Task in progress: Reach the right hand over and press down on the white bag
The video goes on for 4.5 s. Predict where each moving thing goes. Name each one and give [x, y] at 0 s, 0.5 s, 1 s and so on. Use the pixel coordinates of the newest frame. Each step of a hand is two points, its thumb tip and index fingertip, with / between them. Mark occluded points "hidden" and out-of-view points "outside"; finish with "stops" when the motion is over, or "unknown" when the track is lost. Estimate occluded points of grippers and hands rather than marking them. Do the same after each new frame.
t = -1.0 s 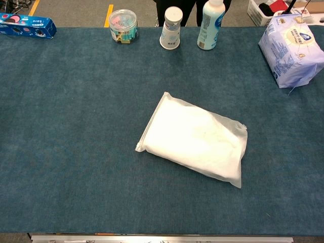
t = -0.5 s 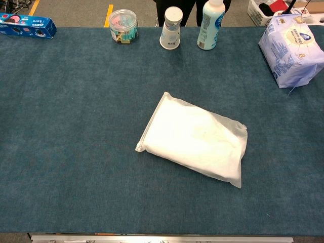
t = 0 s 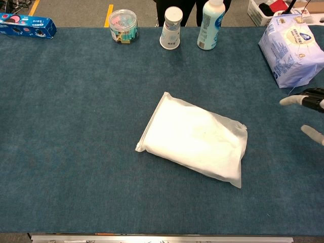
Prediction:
silver and black robot hand: [303, 128]/[281, 102] [257, 127]/[227, 119] [246, 142]/[214, 135] [241, 140]/[208, 133] [243, 143]/[211, 136] [246, 134]/[213, 126] [247, 140]/[214, 133] [279, 110]/[241, 106] outside outside

